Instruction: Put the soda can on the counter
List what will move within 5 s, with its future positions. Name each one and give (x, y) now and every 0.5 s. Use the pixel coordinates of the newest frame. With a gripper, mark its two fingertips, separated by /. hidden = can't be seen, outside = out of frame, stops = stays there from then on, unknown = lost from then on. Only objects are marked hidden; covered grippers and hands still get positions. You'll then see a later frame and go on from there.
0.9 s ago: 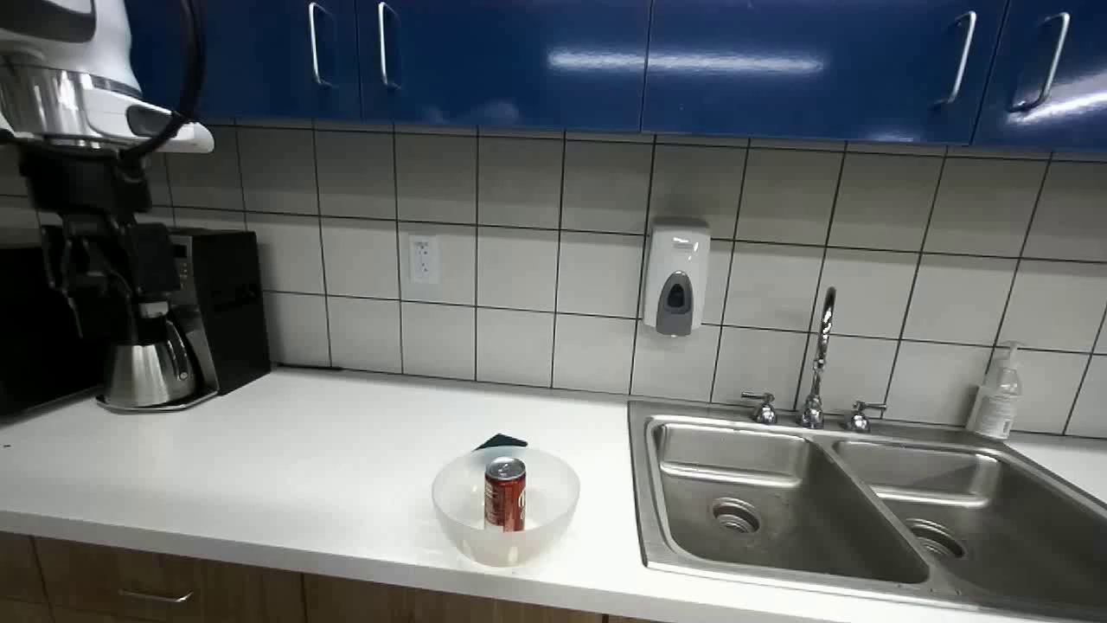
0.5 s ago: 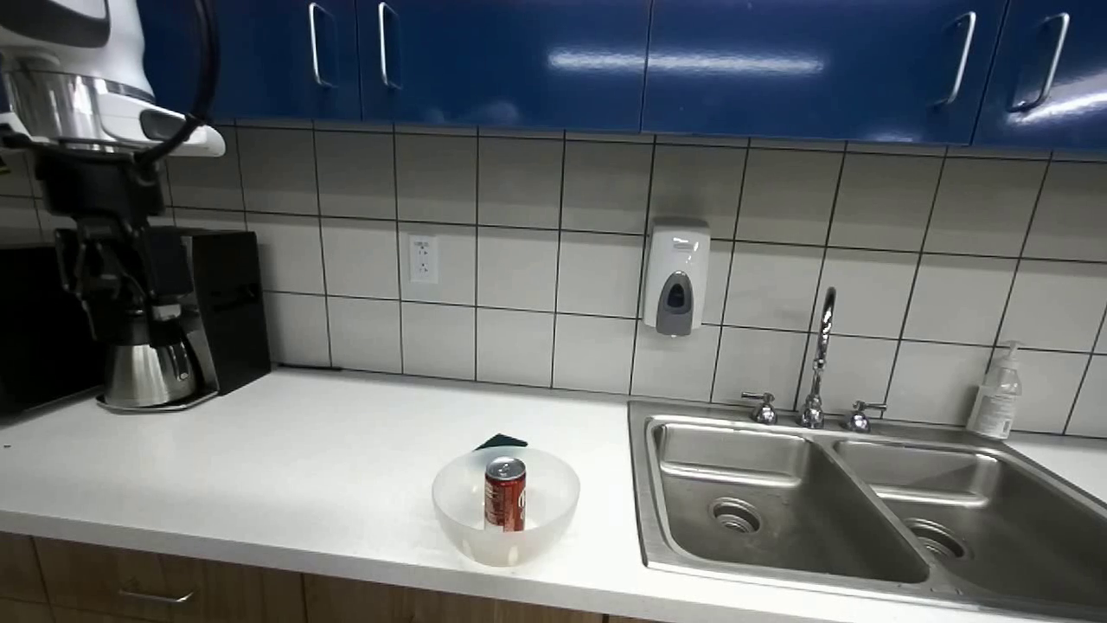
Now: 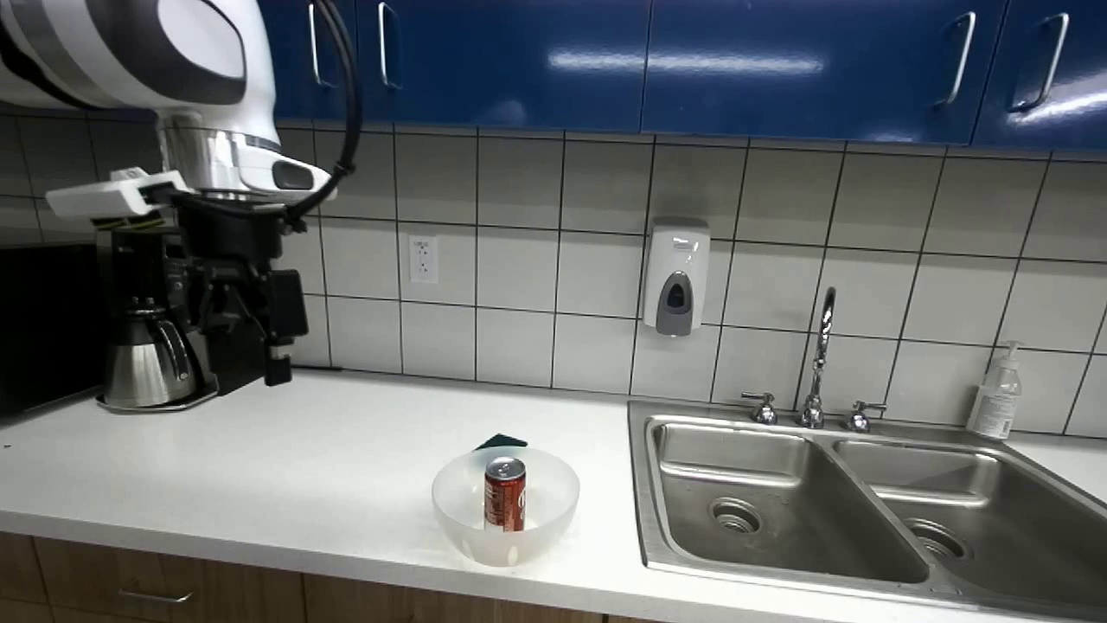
red soda can: (505, 495) (505, 495) (505, 495) (505, 495) (505, 495) (505, 495) (505, 495) (505, 495) (507, 495) (504, 458) (465, 420)
gripper: (282, 382)/(225, 371) (376, 421)/(316, 407) (438, 451)/(377, 439) (478, 455)/(422, 444) (513, 464)/(460, 452) (529, 472)/(477, 461) (530, 490)/(478, 478) (531, 499)/(479, 487) (523, 498)/(487, 490) (519, 458)/(485, 451) (489, 411)/(456, 404)

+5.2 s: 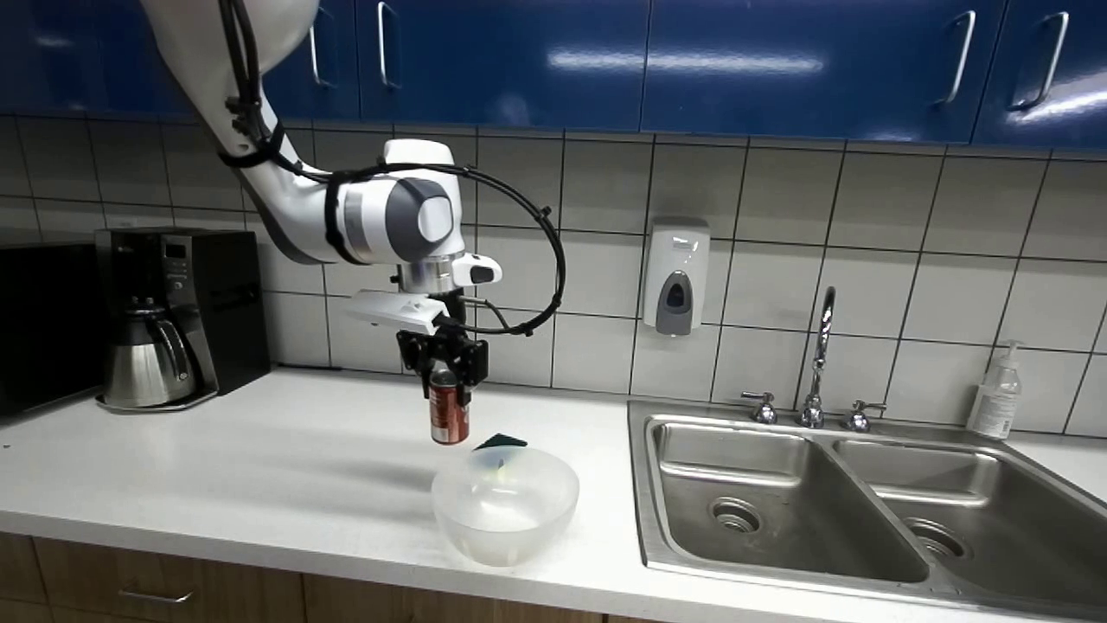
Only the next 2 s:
red soda can: (448, 405) (403, 421) (394, 458) (396, 477) (400, 483)
gripper: (466, 405)/(433, 398) (418, 417)/(385, 411) (408, 459)/(375, 452) (414, 470)/(379, 464) (423, 469)/(375, 463)

